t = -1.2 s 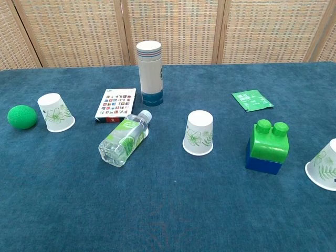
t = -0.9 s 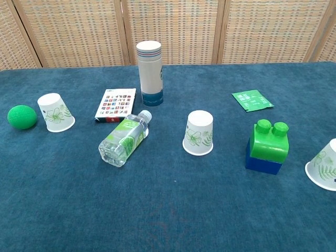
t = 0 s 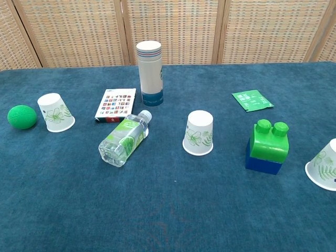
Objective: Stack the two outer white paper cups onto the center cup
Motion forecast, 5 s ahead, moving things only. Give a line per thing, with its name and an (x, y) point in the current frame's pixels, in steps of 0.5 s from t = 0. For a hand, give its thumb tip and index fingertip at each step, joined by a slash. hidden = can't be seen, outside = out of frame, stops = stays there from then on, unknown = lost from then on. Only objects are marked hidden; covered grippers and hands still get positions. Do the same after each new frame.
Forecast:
white paper cup with fern and blue flower: (329, 165) (328, 167) (326, 167) (325, 158) (318, 124) (278, 81) (224, 94) (203, 106) (197, 121) (197, 131) (197, 131)
right robot hand: outside outside outside outside outside (293, 81)/(287, 56) (235, 93)/(229, 71) (217, 103)/(207, 78) (227, 100)/(209, 56) outside outside

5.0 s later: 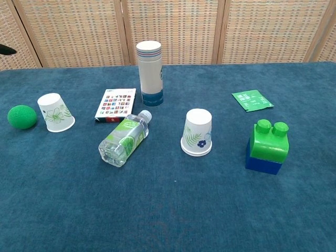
white paper cup with green flower: (56, 112) (56, 112) (56, 111) (56, 104) (72, 72) (148, 73) (192, 88) (199, 98) (200, 107) (199, 120) (197, 128)
left robot hand: (16, 52)/(29, 0) (32, 116)/(53, 72) (49, 115)/(63, 87) (51, 104)/(58, 87) (64, 74)/(75, 52) (138, 74)/(156, 50) (185, 90)/(202, 65) (195, 99)/(211, 75) (195, 104)/(215, 77) (186, 101)/(215, 61) (178, 94)/(209, 47)

